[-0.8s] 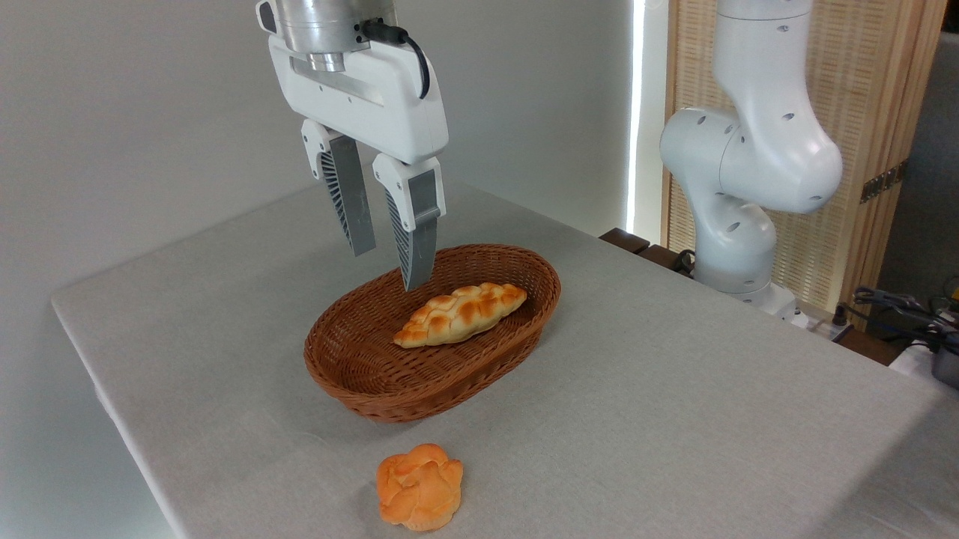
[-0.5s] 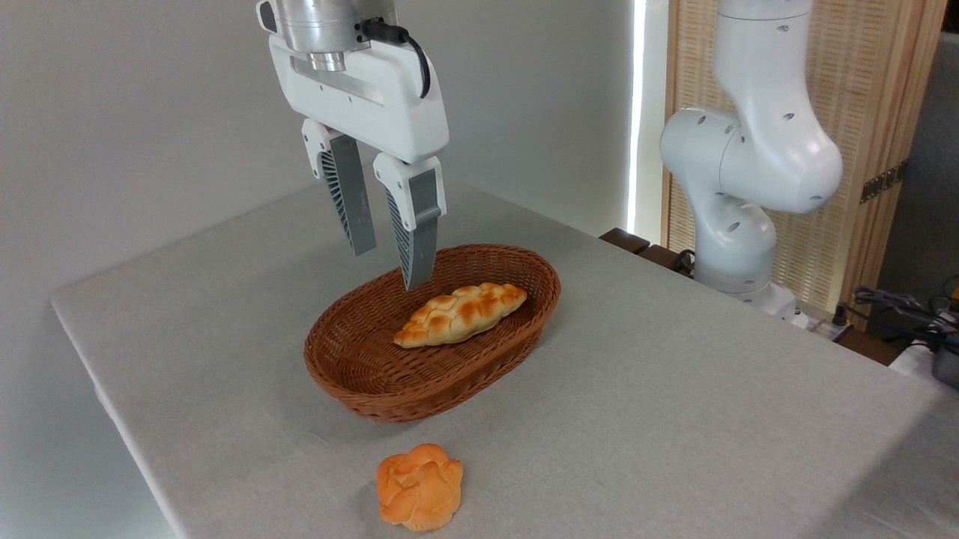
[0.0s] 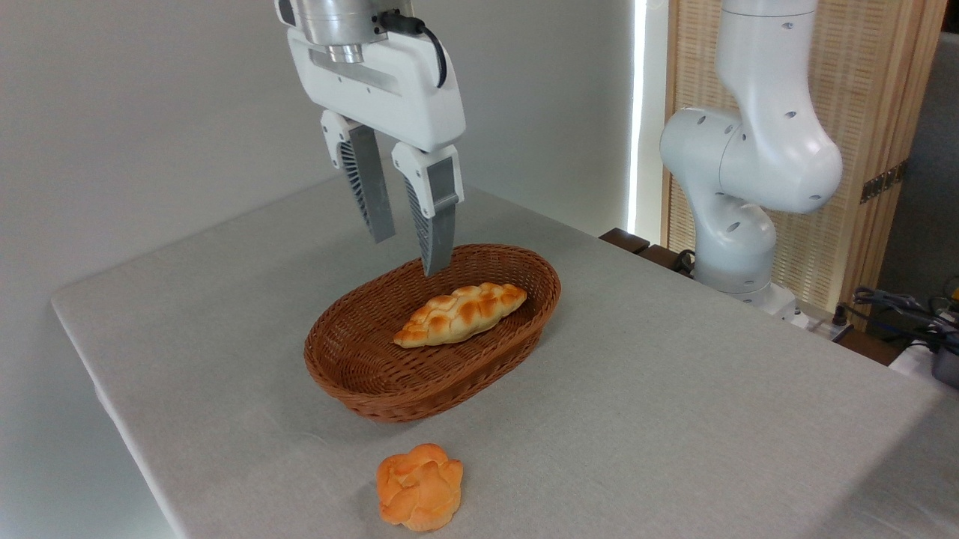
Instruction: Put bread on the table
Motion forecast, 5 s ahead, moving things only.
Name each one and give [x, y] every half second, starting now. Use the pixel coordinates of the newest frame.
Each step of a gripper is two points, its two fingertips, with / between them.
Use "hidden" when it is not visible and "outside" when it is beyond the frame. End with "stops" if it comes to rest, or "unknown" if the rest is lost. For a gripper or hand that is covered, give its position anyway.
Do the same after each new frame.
long braided bread loaf: [460, 314] [460, 314] [460, 314] [460, 314] [459, 315] [457, 311] [471, 312] [510, 320] [547, 378] [561, 417] [572, 430]
robot gripper: [385, 238]/[437, 273] [433, 237]/[475, 268] [445, 270]/[483, 301] [457, 304]/[491, 334] [460, 308]/[486, 330] [460, 303]/[482, 323] [473, 300]/[499, 322] [509, 301]/[545, 328] [543, 355]/[582, 384] [551, 388]/[600, 425] [547, 385]/[604, 428]

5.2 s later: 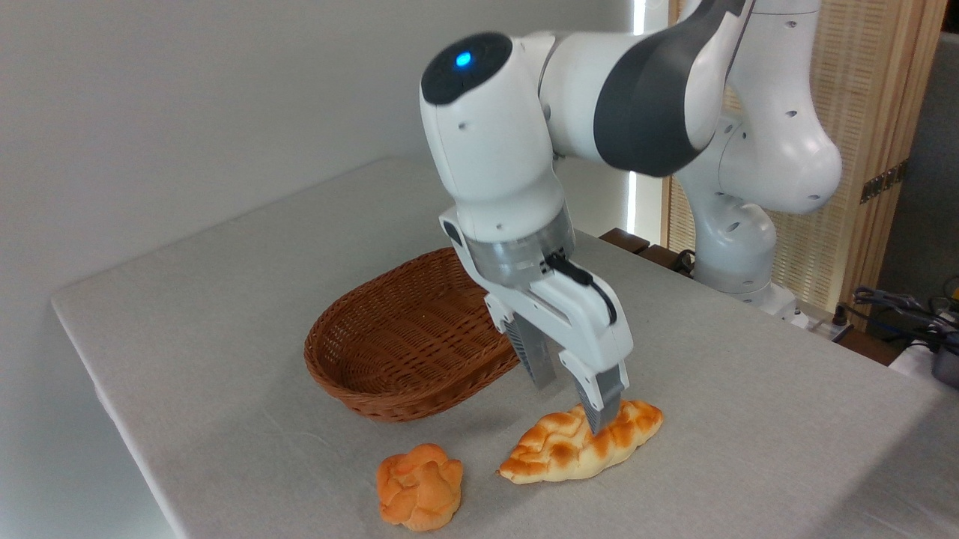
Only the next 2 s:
robot gripper: [545, 383]/[604, 428] [470, 320]/[527, 363] [391, 261]/[443, 301] [370, 261]/[420, 302] [370, 259]/[419, 300]

